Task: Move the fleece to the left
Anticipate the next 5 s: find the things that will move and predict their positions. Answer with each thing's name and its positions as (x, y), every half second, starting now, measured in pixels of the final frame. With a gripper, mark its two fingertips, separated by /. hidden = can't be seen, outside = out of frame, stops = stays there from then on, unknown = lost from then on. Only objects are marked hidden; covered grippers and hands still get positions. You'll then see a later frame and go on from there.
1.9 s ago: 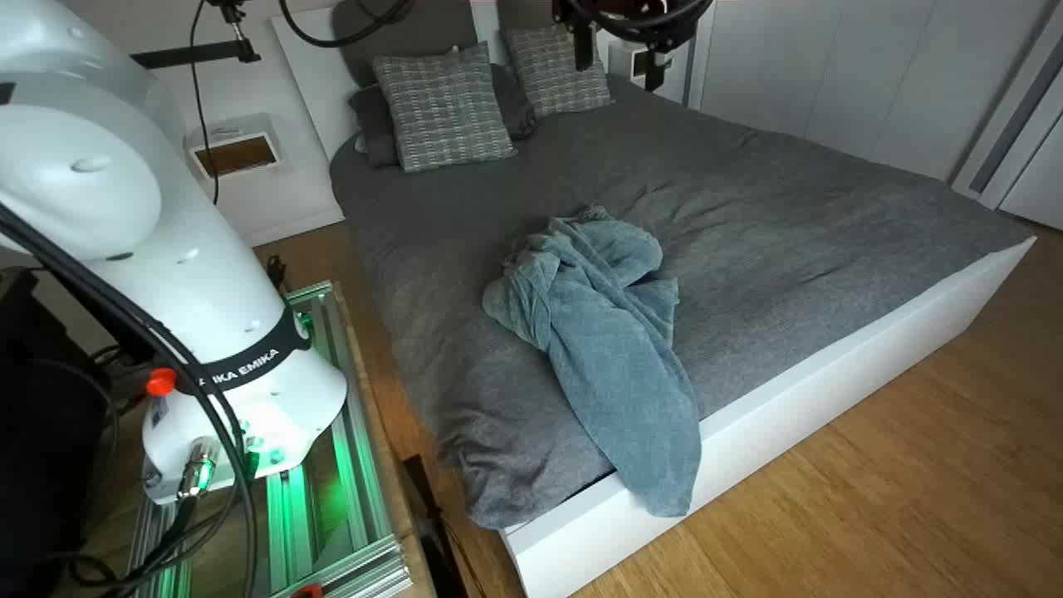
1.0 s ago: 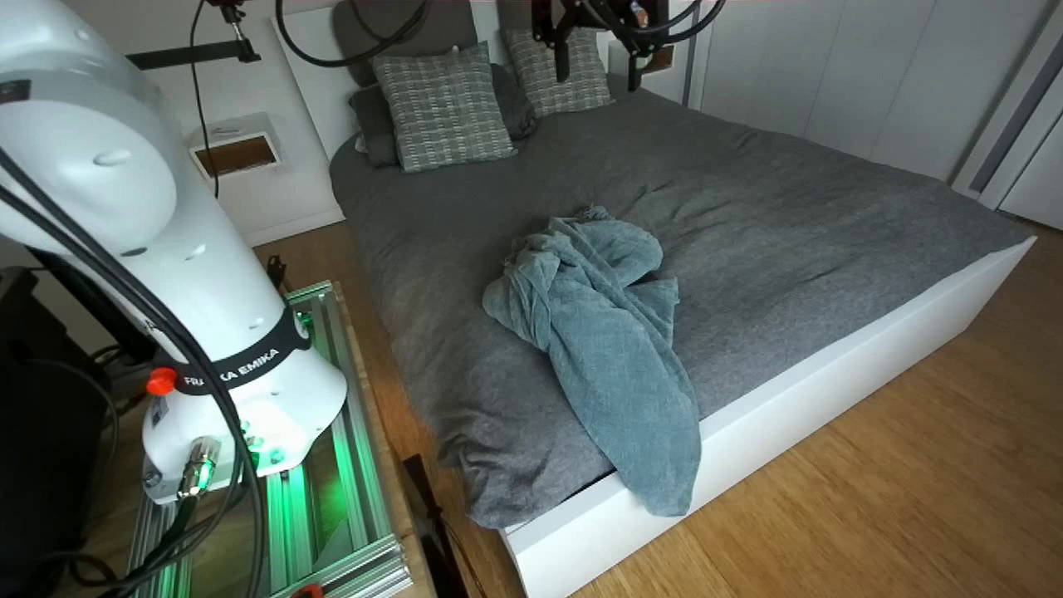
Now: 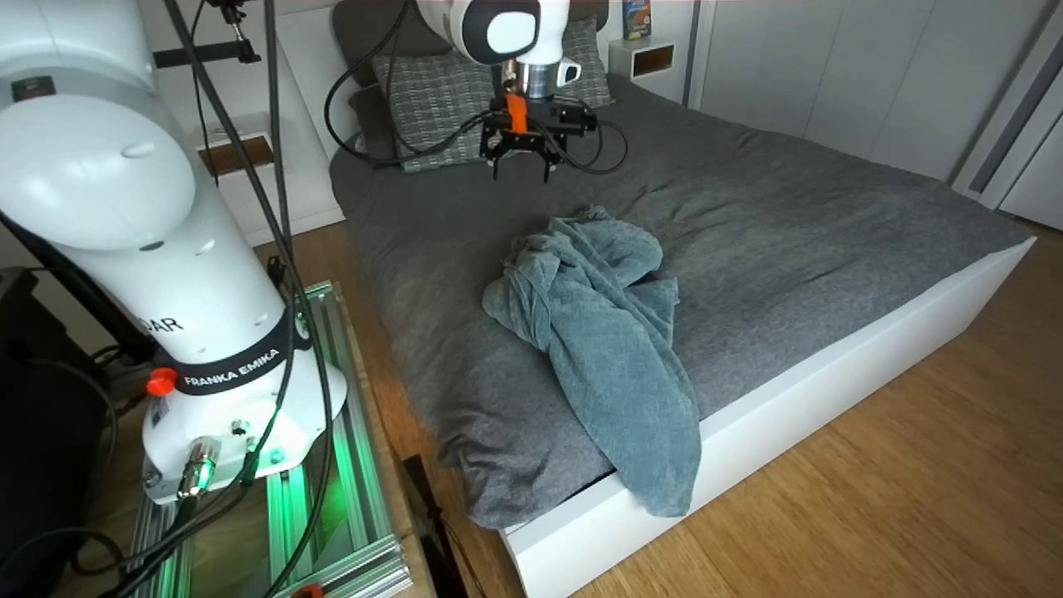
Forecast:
blue-green fleece: (603, 336) (603, 336) (603, 336) (603, 336) (603, 336) (603, 336) (604, 331) (607, 316) (610, 300) (607, 289) (604, 261)
gripper: (545, 181)/(499, 178) (546, 186)/(502, 183) (548, 212)/(504, 209) (541, 249)/(499, 245) (556, 261)/(515, 260) (553, 266)/(530, 266) (541, 264)/(538, 264) (556, 222)/(553, 222) (568, 132)/(566, 133) (566, 100)/(563, 101) (572, 77)/(569, 79)

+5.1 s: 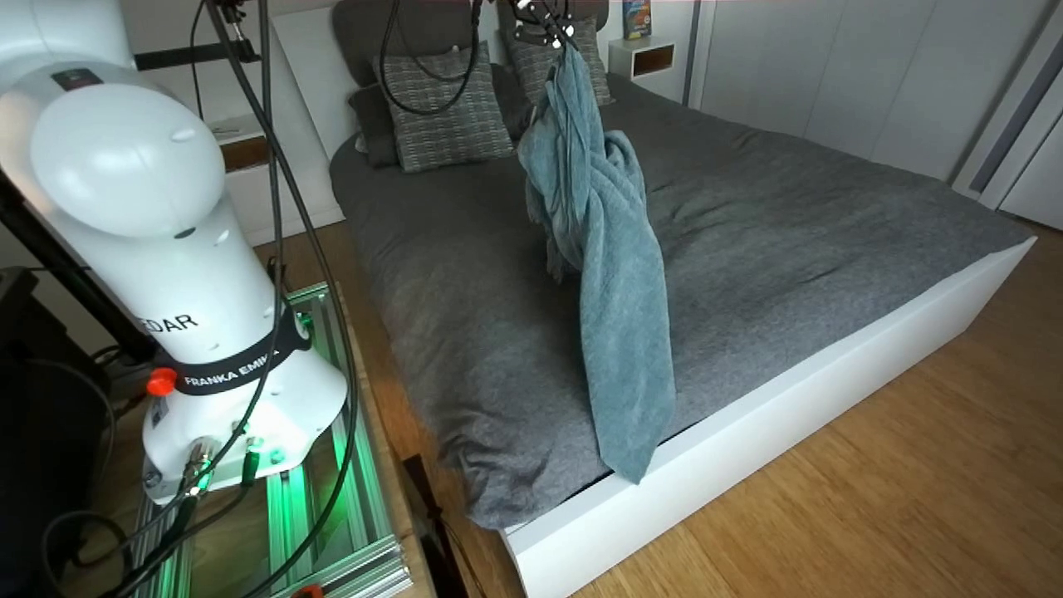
blue-green fleece: (603, 252) (587, 190) (584, 173) (588, 189) (582, 201) (575, 212) (560, 220) (550, 229) (552, 244) stops
gripper: (576, 49)/(573, 51) outside outside outside (524, 9)/(523, 11) (519, 21)/(517, 23) (466, 68)/(464, 69) (429, 91)/(428, 92) (409, 83)/(400, 86) (425, 87)/(399, 87) (457, 91)/(423, 83)

